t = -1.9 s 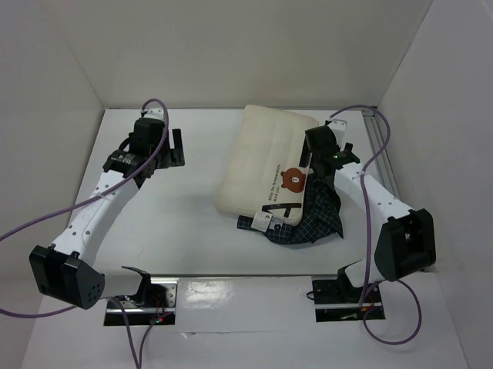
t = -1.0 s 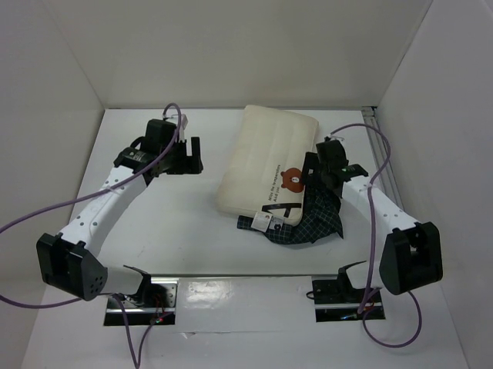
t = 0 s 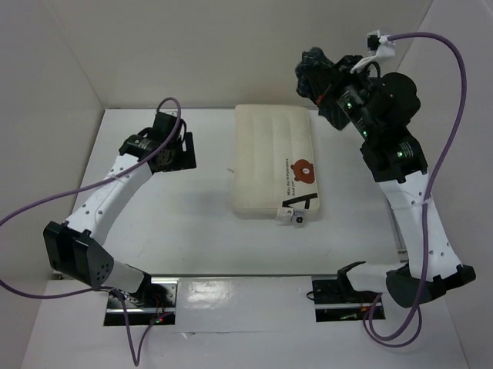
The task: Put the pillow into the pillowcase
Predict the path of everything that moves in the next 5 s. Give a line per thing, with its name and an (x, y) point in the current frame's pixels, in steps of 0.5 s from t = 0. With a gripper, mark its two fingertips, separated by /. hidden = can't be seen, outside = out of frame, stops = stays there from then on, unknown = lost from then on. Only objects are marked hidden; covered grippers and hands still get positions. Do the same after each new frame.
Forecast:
cream pillow with bear print: (275, 161) (275, 161) (275, 161) (275, 161) (286, 165) (299, 170) (306, 172) stops
dark plaid pillowcase: (324, 88) (266, 131) (209, 175) (206, 177) (209, 182) (214, 188) (216, 191) (216, 191) (216, 191) (216, 191) (209, 187)
robot's left gripper: (166, 167)/(191, 164) (123, 157)/(147, 143) (148, 183)/(172, 172) (170, 188)/(194, 181) (187, 186)/(210, 181) (229, 179)/(253, 186) (230, 185)/(251, 194) (229, 188)/(250, 197) (227, 187)/(249, 197) (225, 190)/(246, 202) (237, 181)/(237, 181)
robot's right gripper: (306, 70)/(306, 70) (188, 177)/(203, 168) (262, 158)/(284, 157) (284, 182)/(308, 185) (317, 184)/(317, 184) (315, 176)/(339, 185) stops

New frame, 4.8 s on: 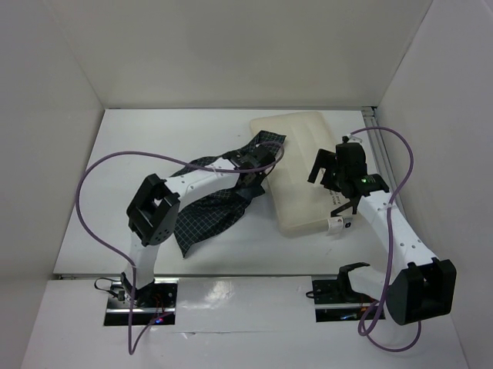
dark plaid pillowcase: (216, 191) (199, 183) (182, 176) (185, 188) (184, 187) (183, 182) (185, 163) (185, 142) (168, 157) (201, 180) (214, 188)
robot's left gripper: (231, 188)/(244, 196) (219, 157)/(219, 157) (127, 134)/(149, 122) (170, 206)/(195, 199) (182, 249)/(206, 241) (191, 250)/(191, 250) (163, 157)/(163, 157) (141, 141)/(141, 141) (106, 96)/(106, 96) (208, 95)/(208, 95) (196, 120)/(221, 116)
robot's right gripper: (311, 176)/(335, 184) (307, 175)/(331, 182) (254, 191)/(278, 188) (234, 205)/(256, 201) (227, 189)/(245, 187) (231, 181)/(231, 181) (229, 131)/(229, 131) (246, 116)/(246, 116) (224, 139)/(224, 139) (266, 167)/(266, 167) (289, 181)/(313, 186)

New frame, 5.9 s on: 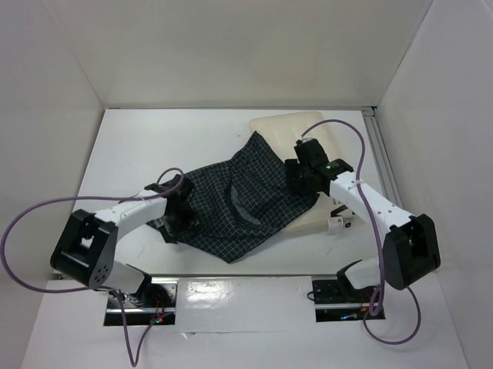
cream pillow with bear print: (306, 172) (306, 172) (306, 172) (305, 172) (301, 171) (302, 175) (290, 199) (287, 206) (292, 200) (308, 183) (307, 188)
dark plaid pillowcase: (237, 201) (217, 177) (205, 195) (196, 199) (193, 196) (193, 195) (193, 194) (193, 194) (194, 194) (200, 194) (200, 194)
robot's left gripper: (176, 241)/(194, 232) (166, 166)/(166, 166) (136, 146)/(162, 137) (152, 169)/(177, 166) (179, 199)/(201, 201) (185, 197)/(185, 197) (186, 184)/(186, 184) (188, 183)/(188, 183) (187, 182)/(187, 182) (189, 179)/(189, 179) (193, 180)/(193, 180)
robot's right gripper: (289, 189)/(307, 188) (286, 174)/(286, 174) (250, 235)/(273, 227) (268, 160)/(293, 161) (273, 158)/(273, 158) (281, 166)/(281, 166) (270, 211)/(295, 203) (296, 199)/(322, 209) (318, 215)/(318, 215) (326, 175)/(349, 183) (240, 177)/(264, 176)

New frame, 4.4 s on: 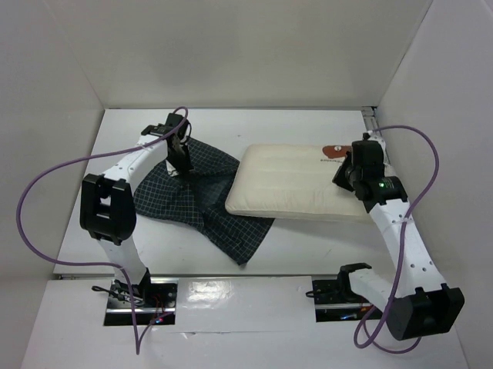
cream pillow with bear print: (308, 182) (307, 187) (306, 186) (299, 185) (292, 187) (286, 191) (279, 193) (274, 192) (274, 193) (269, 188) (263, 181)
dark plaid pillowcase: (200, 194) (200, 194) (199, 194) (198, 194) (197, 194) (196, 194) (194, 194) (191, 190) (189, 192) (185, 192) (181, 186)
robot's left gripper: (188, 179)/(188, 179) (193, 181)/(193, 181) (193, 179)/(193, 179) (193, 181)/(193, 181) (196, 178)/(196, 178) (194, 177)/(194, 177) (193, 189)/(193, 189) (192, 190)/(192, 190) stops
robot's right gripper: (338, 177)/(338, 177) (269, 170)/(295, 171) (252, 188)/(257, 187) (258, 170)/(258, 170) (248, 219)/(248, 219) (238, 209)/(238, 209) (230, 187)/(230, 187) (213, 192)/(233, 187) (214, 216)/(223, 212) (217, 194)/(217, 194) (205, 188)/(205, 188)

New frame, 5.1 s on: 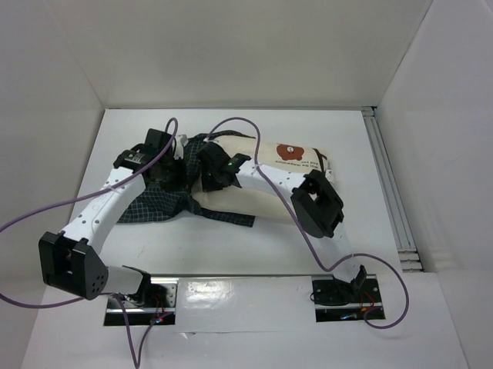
cream pillow with bear print: (262, 180) (264, 181) (264, 181) (263, 183) (258, 193) (251, 207) (251, 207) (251, 207) (249, 206) (245, 205) (244, 205)
robot's left gripper: (190, 191)/(190, 191) (188, 186)/(198, 185) (191, 179)/(211, 179) (207, 177)/(207, 177) (220, 172)/(221, 172) (203, 153)/(225, 153) (203, 148)/(221, 150) (205, 146)/(218, 149) (224, 150)/(224, 150) (207, 144)/(224, 148) (201, 149)/(211, 152)
robot's right gripper: (207, 188)/(207, 188) (203, 182)/(220, 181) (284, 155)/(307, 161) (305, 182)/(308, 183) (299, 196)/(299, 196) (287, 214)/(309, 220) (295, 199)/(318, 208) (294, 201)/(316, 210) (294, 206)/(299, 208) stops

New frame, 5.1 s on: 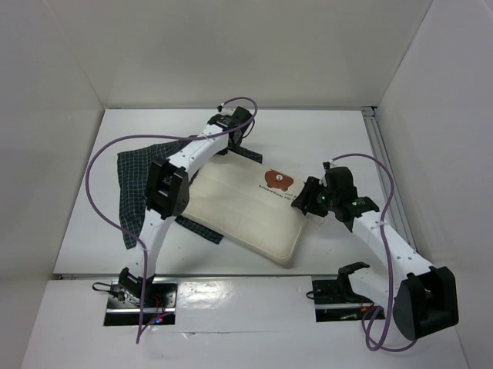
cream pillow with bear print: (244, 205) (259, 216) (283, 233) (286, 235) (286, 235) (287, 232) (286, 230) (285, 227) (284, 224) (281, 214) (278, 205)
dark plaid pillowcase: (172, 188) (193, 185) (229, 180) (236, 177) (243, 171) (241, 168) (239, 167) (237, 167) (234, 165) (228, 161) (222, 158)
robot's left gripper: (200, 149)/(208, 151) (225, 157)/(225, 157) (275, 165)/(275, 165) (248, 153)/(268, 158) (187, 199)/(206, 193) (200, 221)/(219, 214) (220, 214)/(228, 212) (216, 212)/(233, 207) (228, 208)/(228, 208) (226, 213)/(226, 213) (229, 216)/(229, 216)
robot's right gripper: (292, 204)/(302, 208) (293, 205)/(293, 205) (292, 196)/(292, 196) (280, 194)/(302, 195) (238, 243)/(259, 225) (255, 217)/(255, 217) (255, 215)/(255, 215) (255, 207)/(255, 207) (255, 207)/(255, 207) (248, 206)/(248, 206) (248, 190)/(248, 190)

